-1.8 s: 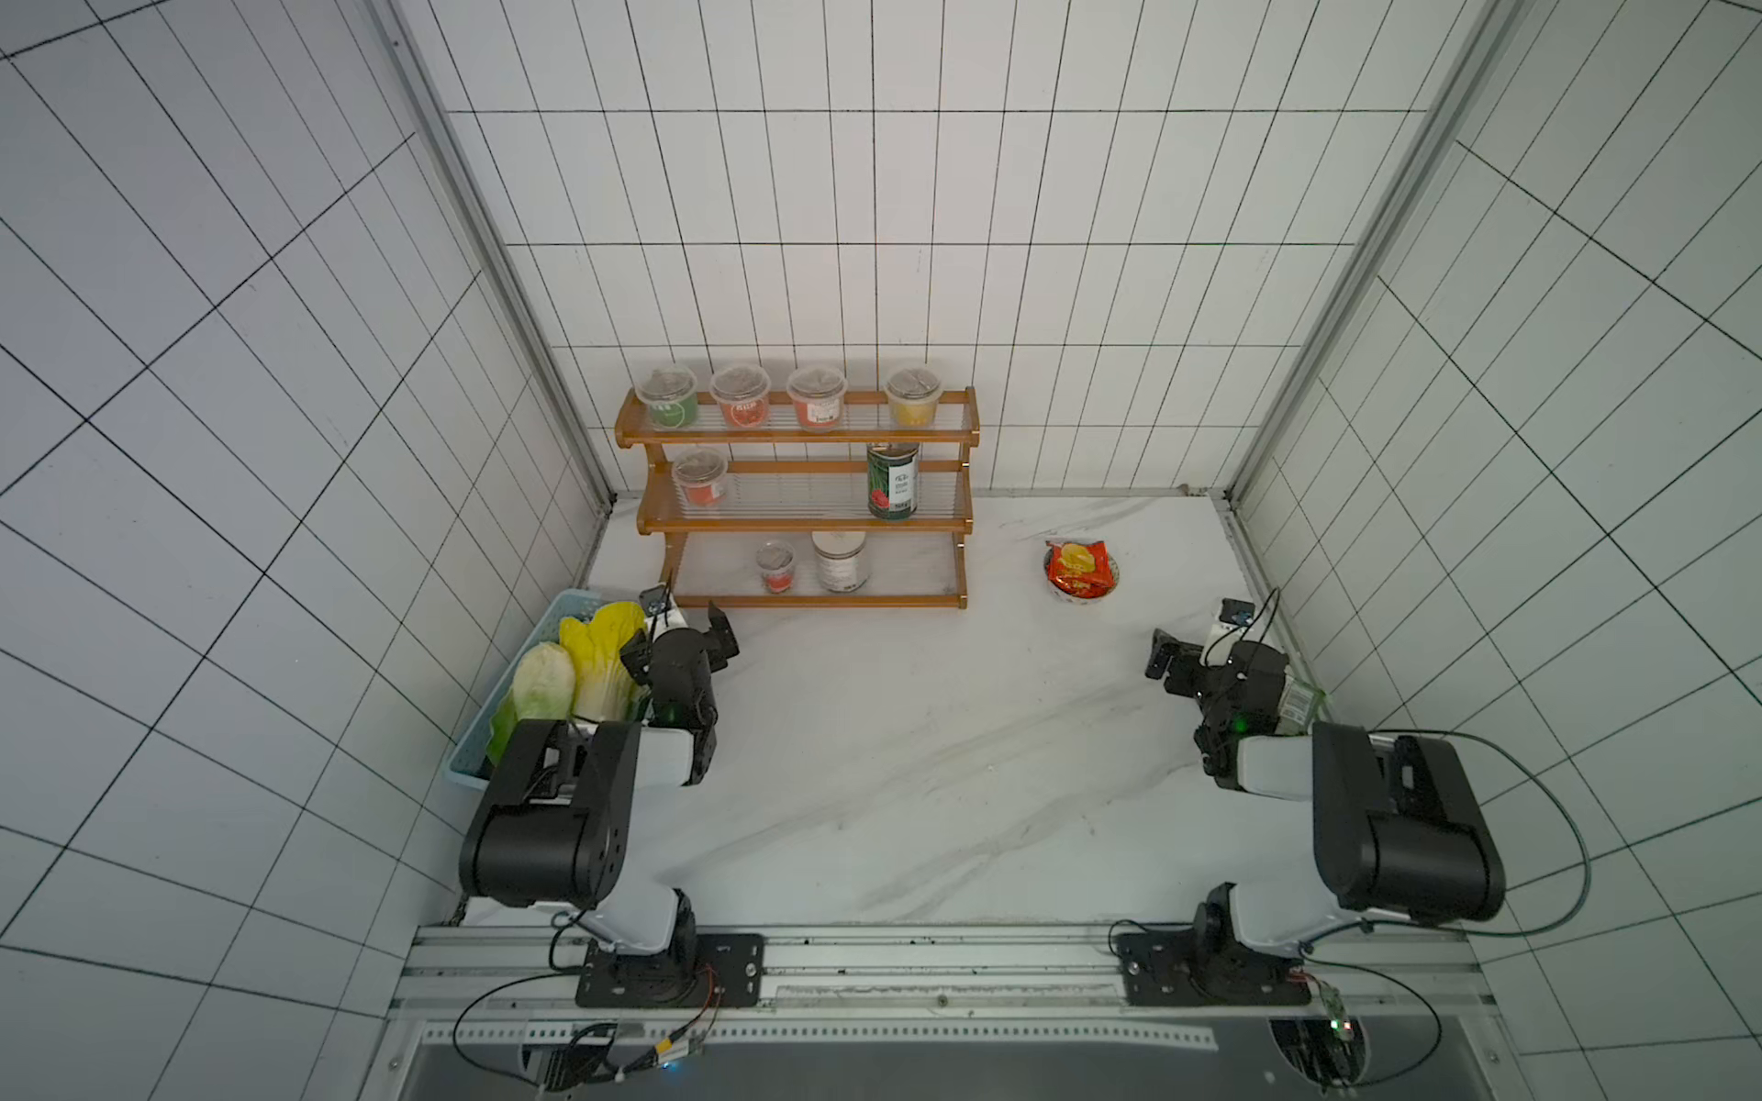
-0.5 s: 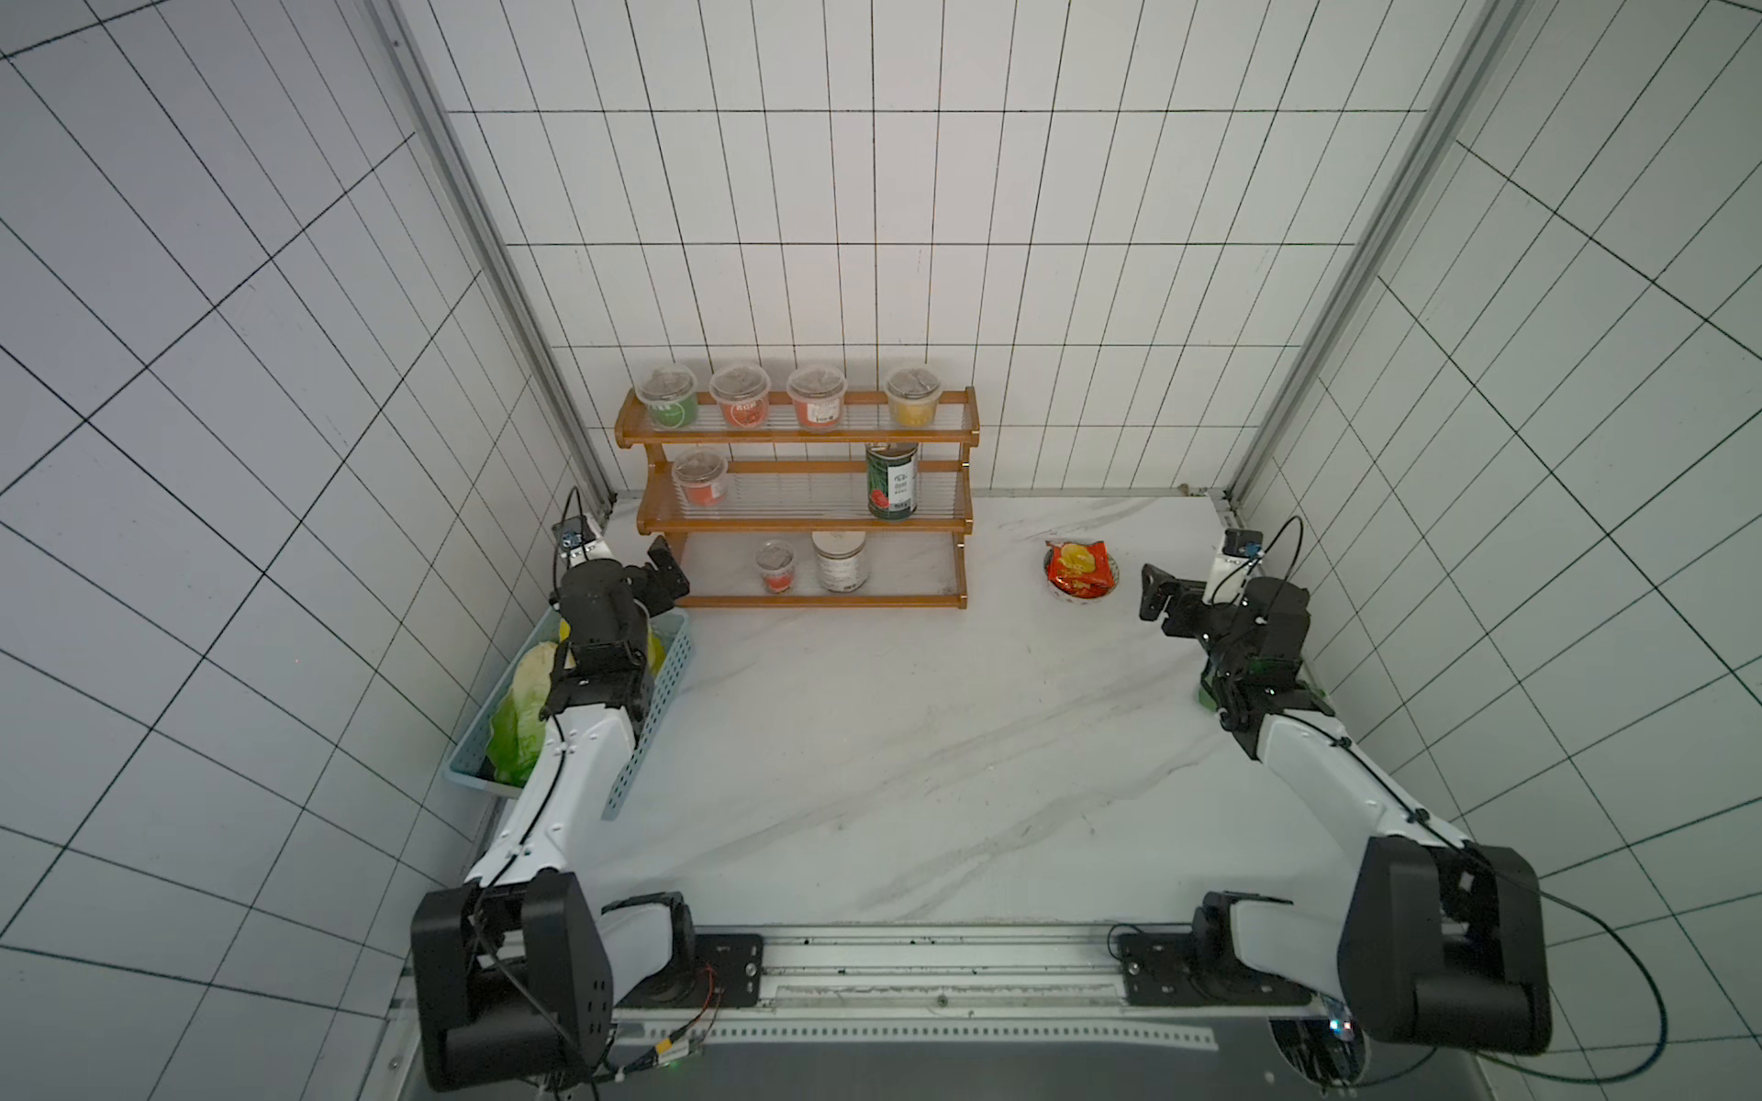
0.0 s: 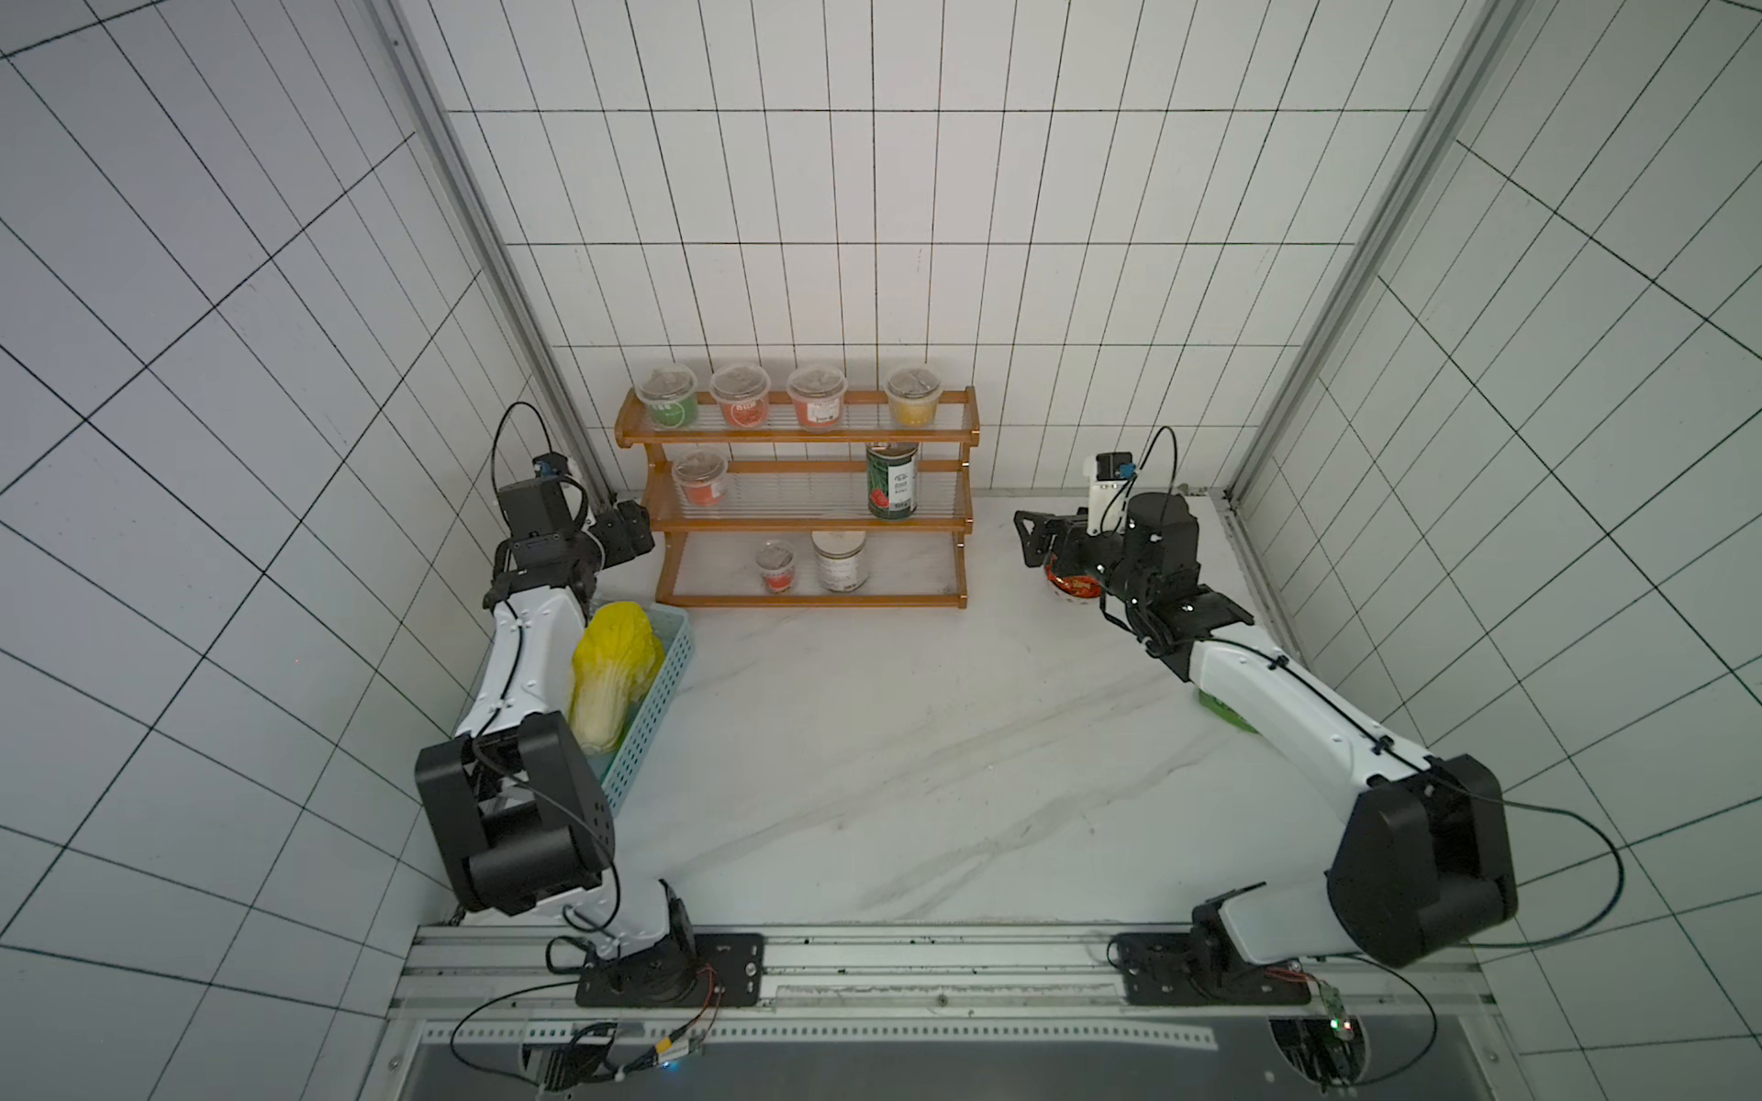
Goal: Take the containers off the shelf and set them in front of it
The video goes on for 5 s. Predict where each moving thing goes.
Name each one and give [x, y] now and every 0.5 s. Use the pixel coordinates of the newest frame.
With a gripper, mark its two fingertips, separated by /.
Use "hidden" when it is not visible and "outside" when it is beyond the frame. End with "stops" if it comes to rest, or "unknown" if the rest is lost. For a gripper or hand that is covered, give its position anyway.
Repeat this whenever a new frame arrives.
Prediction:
wooden three-tier shelf: [804, 493] [804, 493] [804, 493] [804, 493] [805, 493] [816, 497] [839, 515] [869, 542] [894, 562] [907, 572] [908, 575]
clear tub with green label: [669, 396] [669, 396] [669, 396] [669, 396] [670, 397] [681, 402] [700, 419] [727, 444] [751, 463] [763, 473] [763, 476]
clear tub with red label: [741, 396] [741, 396] [741, 396] [741, 396] [741, 396] [753, 398] [774, 416] [804, 442] [831, 460] [842, 470] [842, 473]
clear tub with red and white label: [818, 396] [818, 396] [818, 396] [818, 396] [818, 396] [830, 398] [854, 416] [889, 442] [918, 460] [931, 470] [932, 473]
clear tub with yellow label: [911, 396] [911, 396] [911, 396] [911, 396] [912, 396] [925, 398] [952, 416] [989, 443] [1021, 463] [1036, 473] [1038, 476]
clear tub with red label: [699, 479] [699, 479] [699, 479] [699, 479] [700, 479] [711, 483] [729, 501] [754, 525] [777, 544] [787, 556] [787, 559]
dark green can: [892, 476] [892, 476] [892, 476] [892, 476] [893, 476] [904, 480] [928, 498] [961, 526] [989, 545] [1003, 556] [1005, 559]
small cup with red label: [776, 567] [776, 567] [776, 567] [776, 567] [777, 567] [786, 571] [805, 591] [830, 618] [851, 638] [863, 649] [866, 652]
jar with white lid: [840, 559] [840, 559] [840, 559] [840, 559] [841, 559] [852, 561] [873, 578] [900, 606] [923, 627] [935, 637] [936, 639]
robot's left gripper: [583, 535]/[642, 516] [614, 524]/[651, 514] [637, 516]/[653, 512] [645, 515]/[652, 514] [646, 515]/[652, 514] [653, 519]/[659, 518] [674, 541]/[681, 541] [697, 568]/[704, 568] [721, 585]/[728, 585] [727, 604]/[733, 604] [712, 606]/[736, 604]
robot's right gripper: [1018, 515]/[1078, 512] [959, 518]/[1017, 513] [943, 514]/[999, 512] [941, 498]/[988, 500] [963, 509]/[984, 509] [970, 510]/[977, 510] [1000, 533]/[1008, 532] [1035, 567]/[1043, 566] [1066, 589]/[1074, 588] [1078, 596]/[1086, 595] [1073, 597]/[1092, 593]

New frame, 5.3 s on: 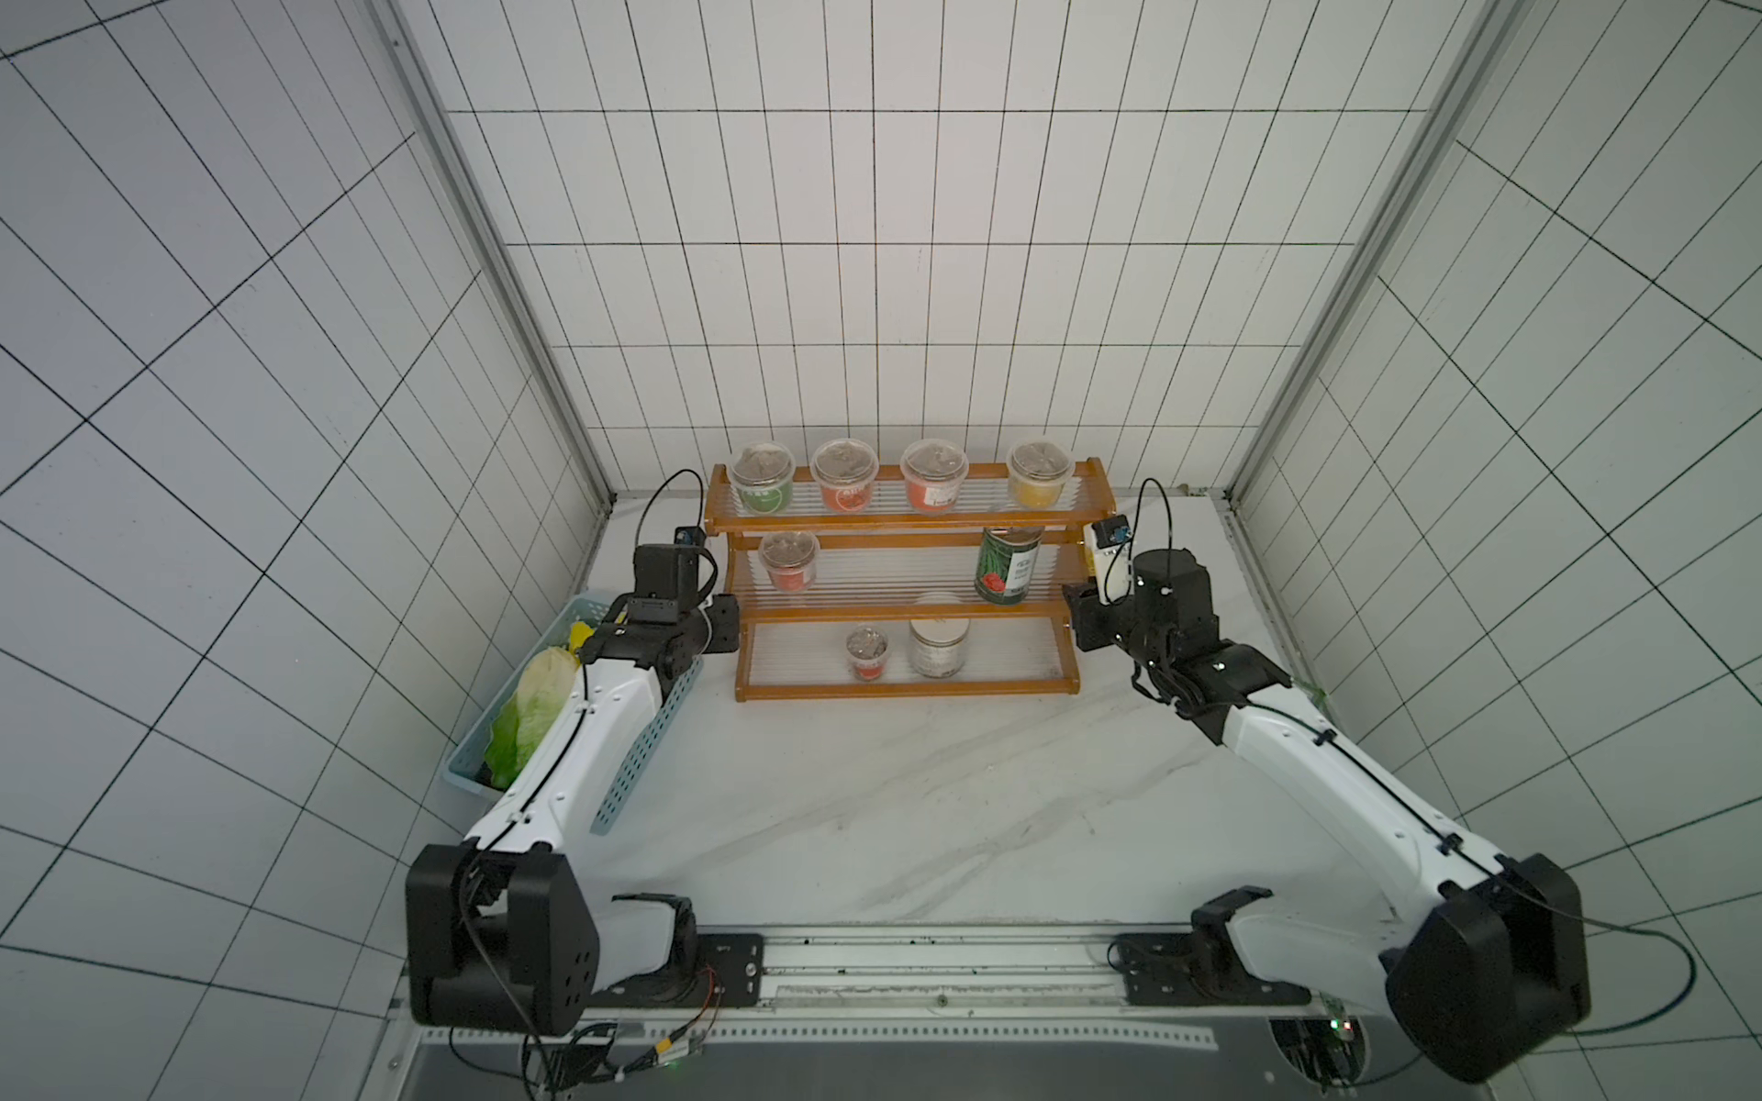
clear tub with green label: [763, 476] [763, 476] [763, 476] [763, 476] [763, 476] [763, 476] [763, 476] [762, 477] [764, 494] [801, 593] [847, 713]
robot's left gripper: [702, 615]/[734, 614] [666, 580]/[725, 578] [704, 496]/[773, 513] [720, 486]/[785, 501] [718, 469]/[783, 484] [729, 465]/[791, 479] [737, 463]/[789, 475] [737, 463]/[789, 475] [734, 465]/[791, 481] [785, 584]/[839, 607] [827, 698]/[879, 718]
robot's right gripper: [1065, 588]/[1090, 581] [1060, 607]/[1098, 593] [1064, 598]/[1116, 578] stops

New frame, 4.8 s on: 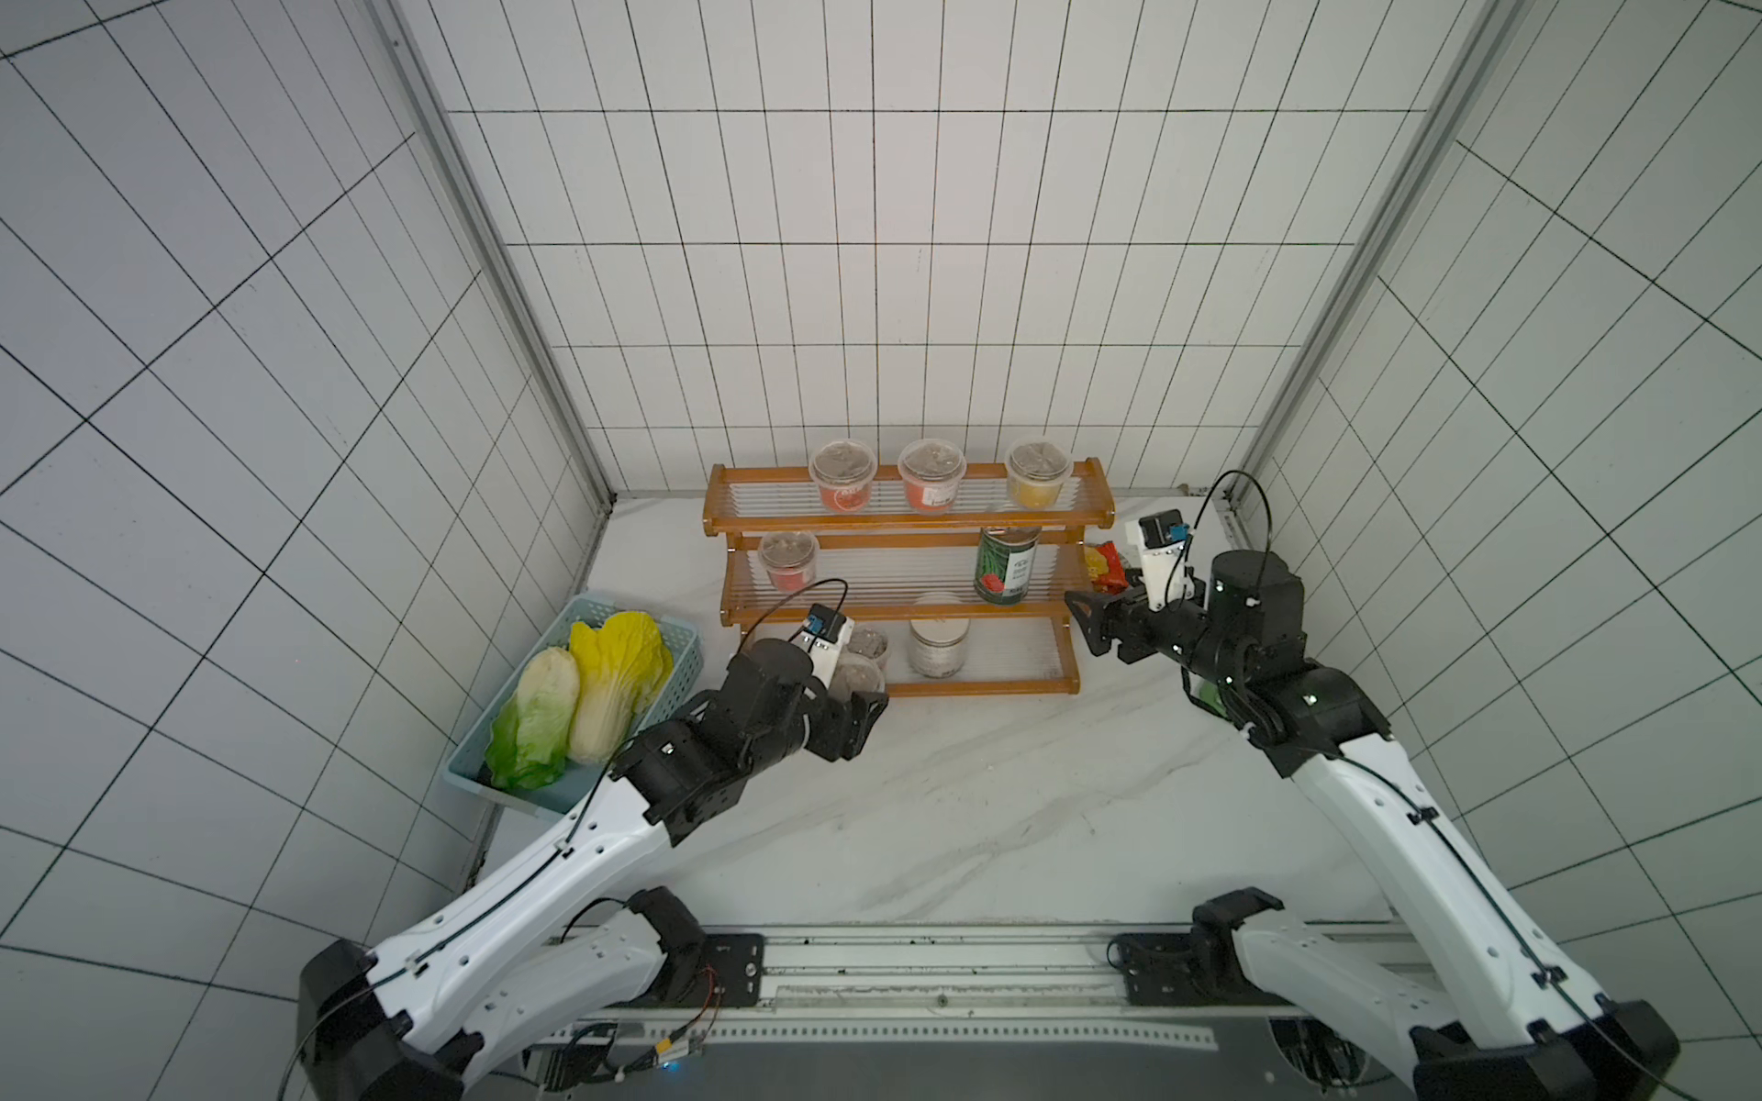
clear tub with green label: [854, 696] [833, 747] stops
robot's left gripper: [826, 674]/[878, 697] [806, 738]/[858, 753] [795, 746]/[848, 752] [796, 748]/[848, 751] [789, 742]/[852, 746] [779, 722]/[850, 727] [750, 579]/[830, 589] [793, 484]/[863, 506] [807, 468]/[873, 488] stops
robot's right gripper: [1067, 595]/[1125, 574] [1068, 596]/[1125, 576] [1067, 596]/[1125, 576] [1069, 595]/[1128, 575] [1069, 595]/[1128, 575] [1069, 595]/[1128, 575] [1044, 596]/[1103, 568] [1028, 590]/[1080, 560] stops

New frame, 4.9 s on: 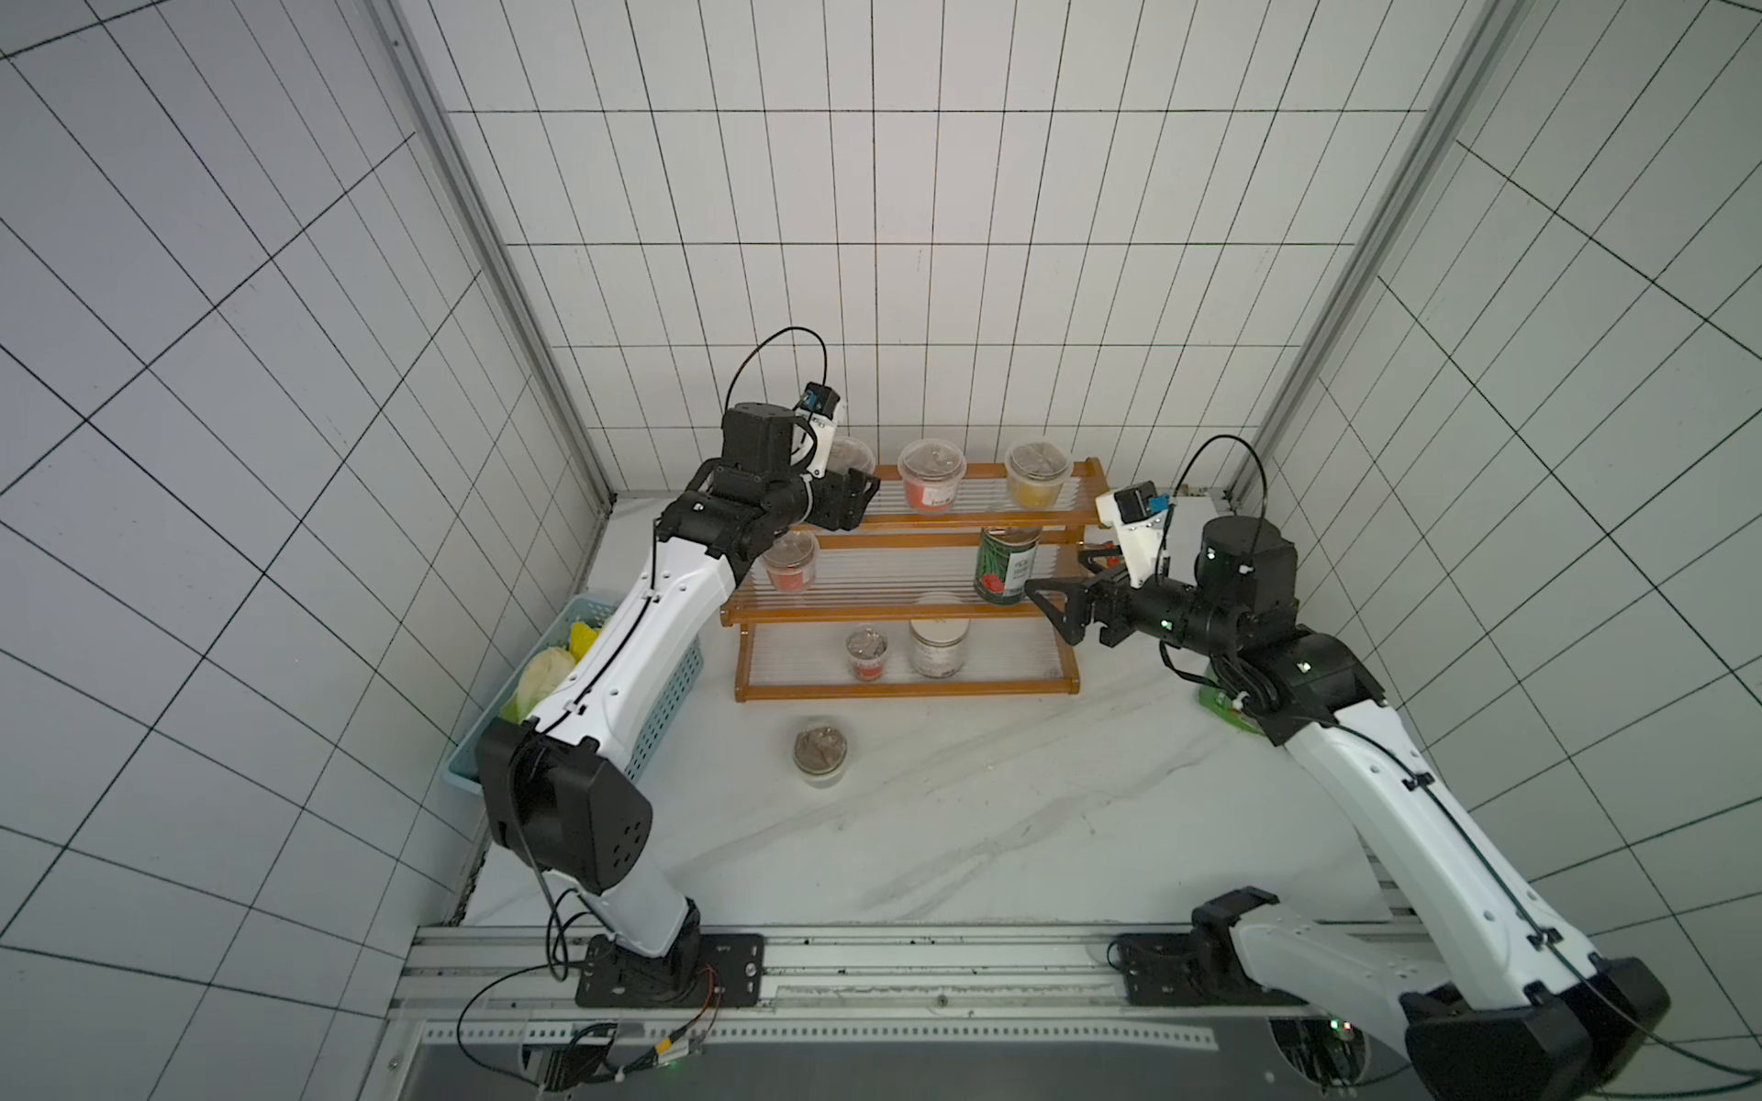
clear tub with red label: [845, 473] [842, 495] [872, 606] [902, 716] [919, 755] stops
robot's left gripper: [821, 466]/[872, 483] [819, 487]/[874, 509] [872, 675]/[923, 705] [888, 753]/[939, 776] [890, 739]/[940, 757] [891, 738]/[948, 759] [890, 731]/[952, 754] [880, 734]/[942, 758] [886, 721]/[949, 742] [904, 710]/[965, 735] [902, 718]/[952, 743]

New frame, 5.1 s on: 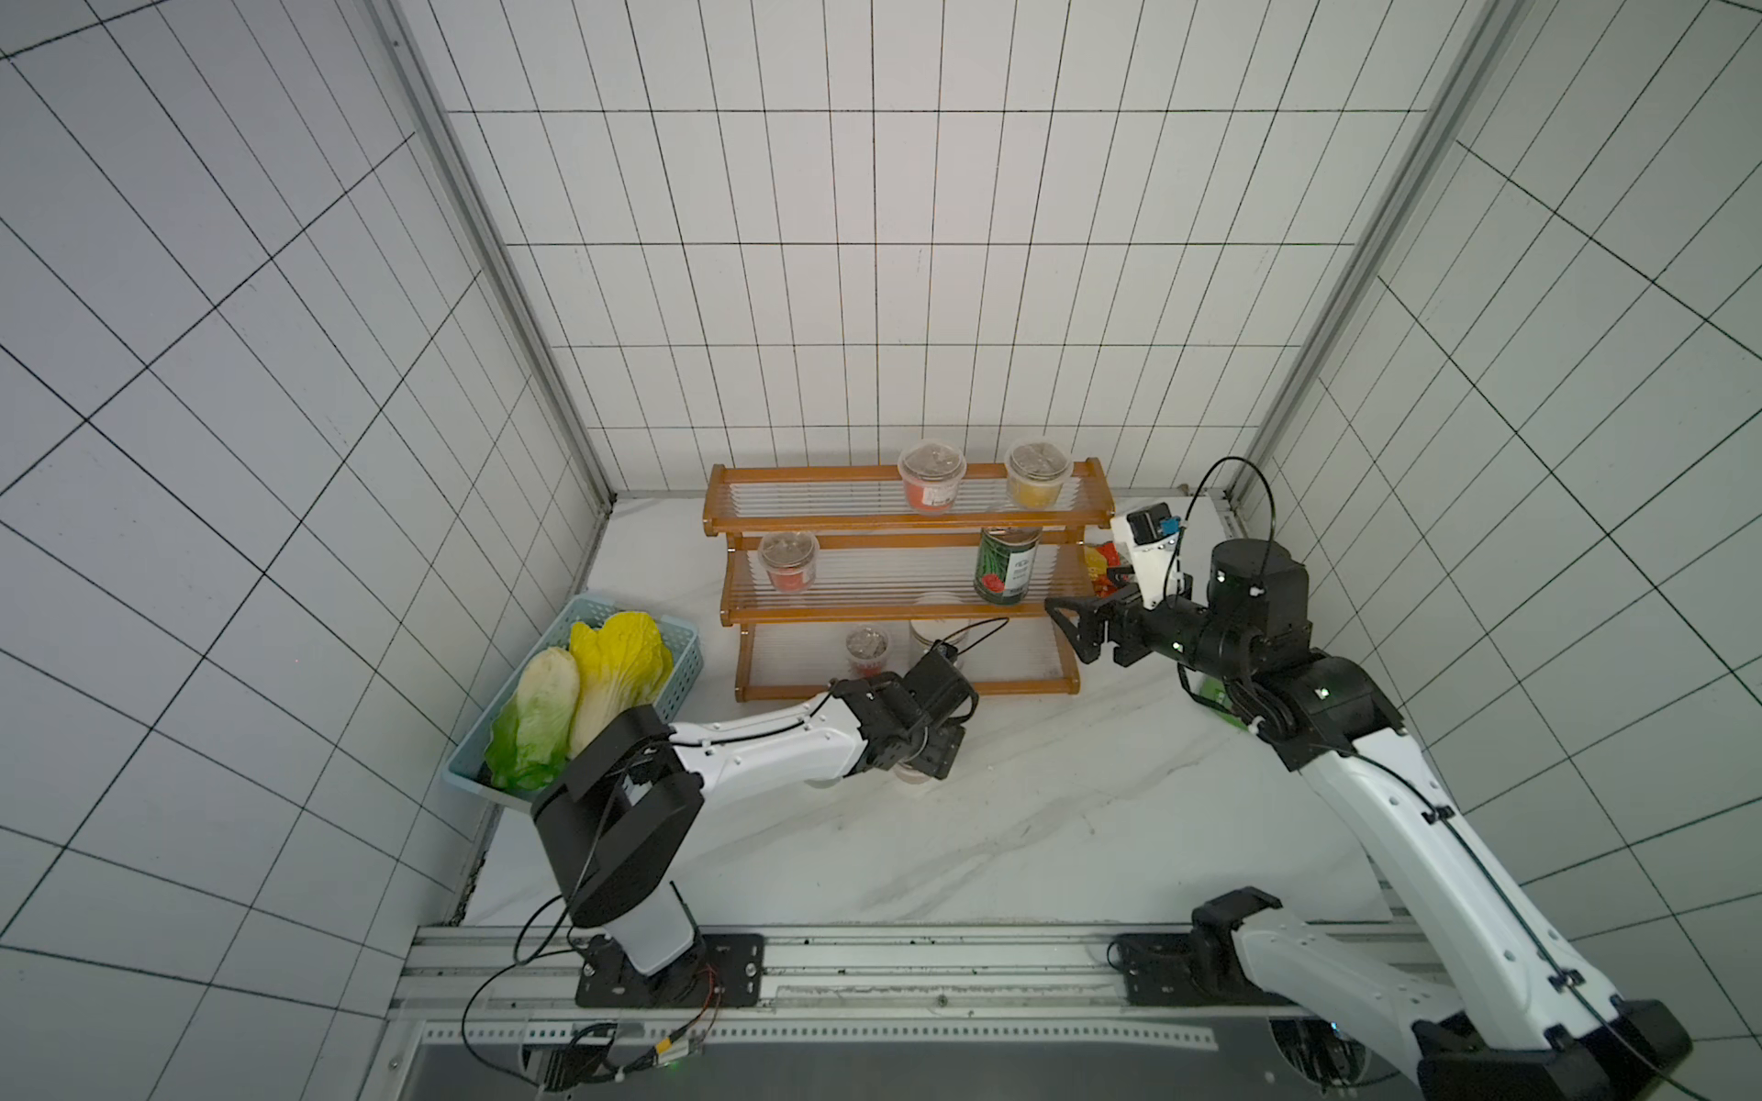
clear tub with red and white label: [933, 473] [933, 473] [933, 473] [933, 473] [933, 473] [933, 473] [935, 506] [965, 629] [995, 752] stops
robot's left gripper: [897, 719]/[946, 744] [886, 721]/[942, 750] [857, 604]/[931, 632] [869, 472]/[940, 491] [893, 459]/[961, 478] [909, 463]/[962, 477] [908, 503]/[966, 528] [940, 715]/[993, 745] [966, 741]/[1018, 766] [975, 735]/[1026, 759] [973, 733]/[1036, 765]
robot's right gripper: [1048, 602]/[1107, 573] [1047, 603]/[1106, 574] [1040, 606]/[1097, 577] [1036, 604]/[1090, 576] [1036, 603]/[1090, 575] [1036, 603]/[1092, 575] [1038, 601]/[1094, 574] [1098, 598]/[1171, 576] [1115, 615]/[1193, 598] stops

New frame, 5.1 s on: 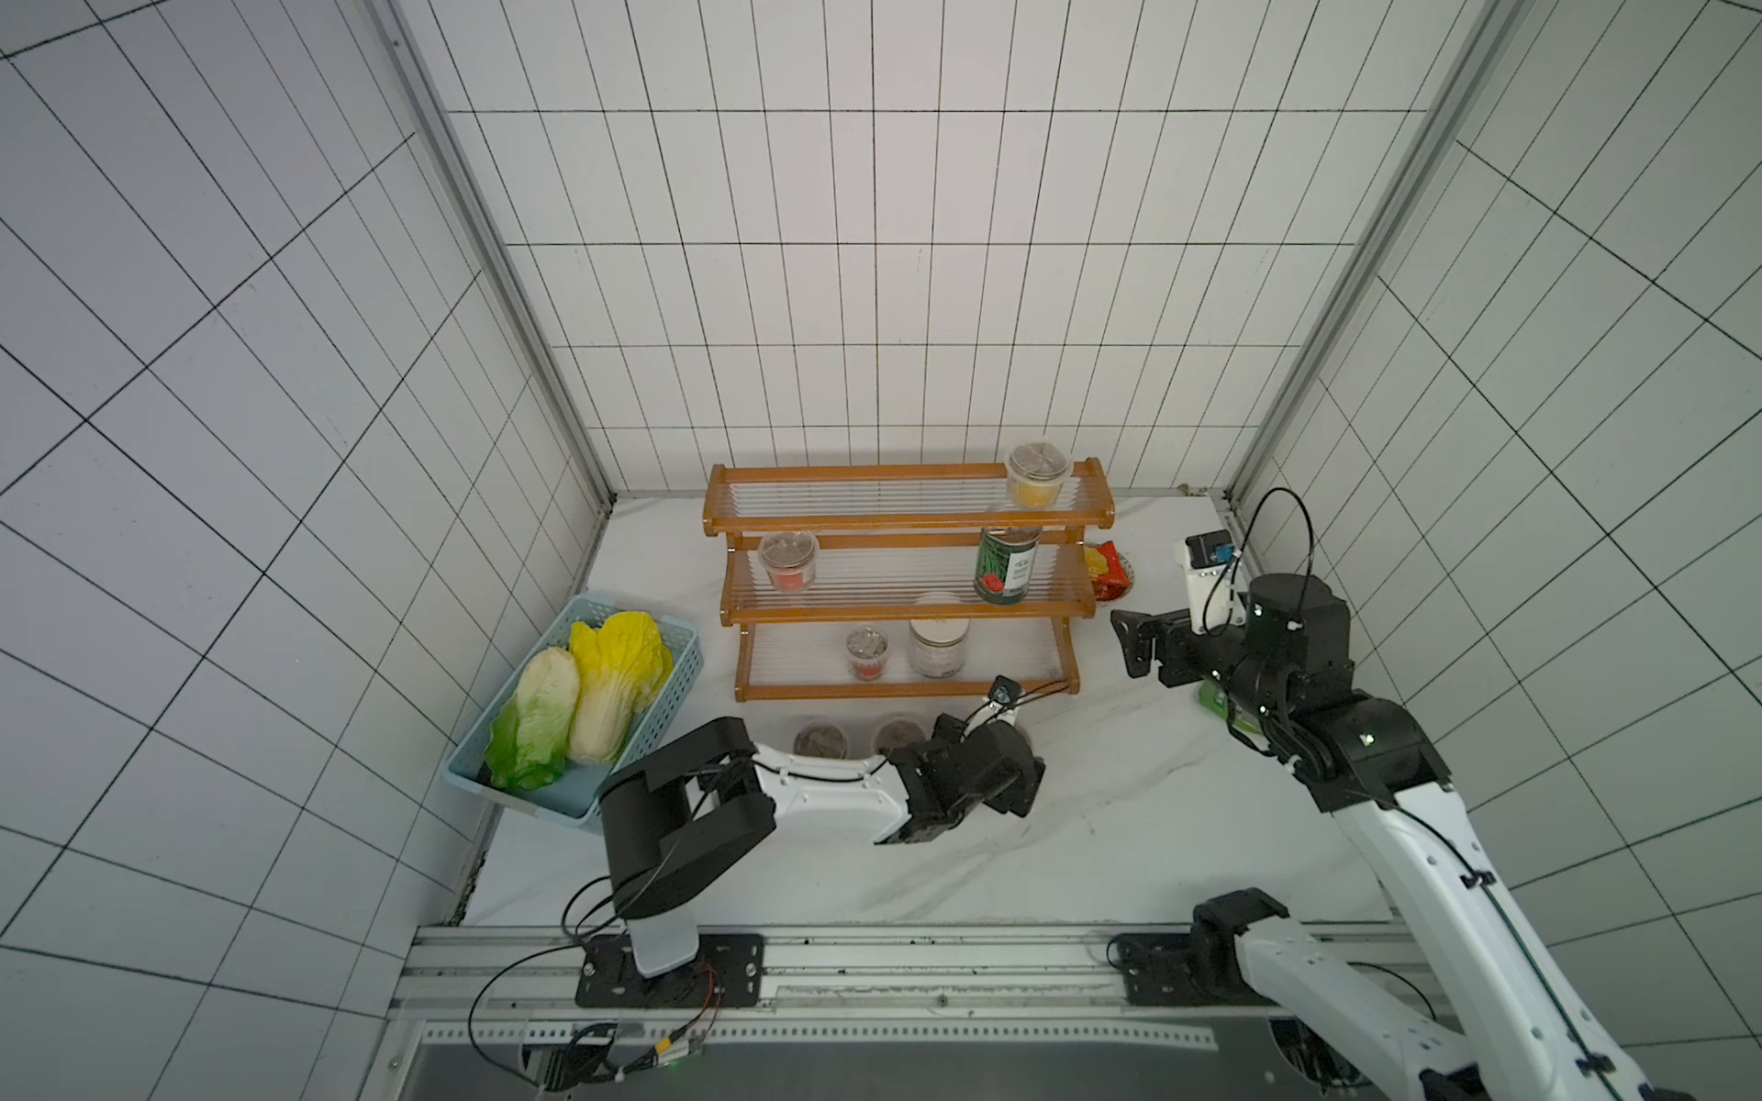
clear tub with yellow label: [1038, 476] [1038, 476] [1038, 476] [1038, 476] [1038, 472] [1064, 482] [1112, 600] [1099, 725] [1087, 742] stops
robot's left gripper: [971, 729]/[1035, 762] [958, 691]/[1028, 729] [890, 654]/[959, 685] [869, 655]/[936, 682] [851, 656]/[920, 680] [837, 650]/[906, 670] [825, 644]/[892, 663] [816, 647]/[882, 664] [807, 652]/[873, 667] stops
robot's right gripper: [1114, 615]/[1190, 598] [1047, 528]/[1111, 505] [1009, 483]/[1071, 464] [1003, 467]/[1059, 451] [1003, 467]/[1052, 451] [1026, 456]/[1079, 435] [1081, 608]/[1134, 584] [1067, 724]/[1115, 709] [1059, 738]/[1107, 727] stops

